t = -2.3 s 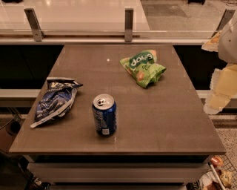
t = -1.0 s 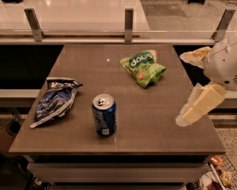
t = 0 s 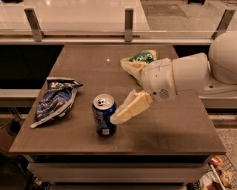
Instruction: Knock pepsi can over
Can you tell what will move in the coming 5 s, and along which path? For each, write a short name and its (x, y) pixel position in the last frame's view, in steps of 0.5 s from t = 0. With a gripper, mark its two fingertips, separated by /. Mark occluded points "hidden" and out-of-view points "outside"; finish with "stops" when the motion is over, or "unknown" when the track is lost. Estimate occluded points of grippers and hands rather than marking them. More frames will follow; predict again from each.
white gripper with yellow fingers: (112, 120)/(121, 63) (104, 126)/(116, 73) (106, 133)/(119, 81) (112, 138)/(125, 86) (118, 141)/(131, 83) (116, 142)/(127, 80) (111, 142)/(122, 80) (106, 141)/(116, 81) (100, 140)/(110, 82) (100, 138)/(111, 84) (97, 132)/(107, 88)

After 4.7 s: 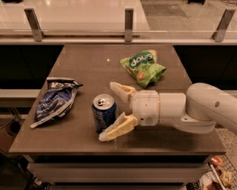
blue pepsi can: (105, 115) (105, 114) (104, 112) (103, 111) (103, 110) (112, 102) (120, 94) (120, 96) (114, 104) (107, 111) (100, 118)
white gripper with yellow fingers: (100, 138)/(111, 85) (96, 127)/(104, 92) (94, 120)/(100, 97) (93, 118)/(99, 97) (93, 117)/(99, 95) (100, 108)/(106, 87) (108, 101)/(113, 80) (108, 105)/(111, 85) (104, 115)/(108, 94) (98, 124)/(102, 102) (93, 132)/(96, 111)

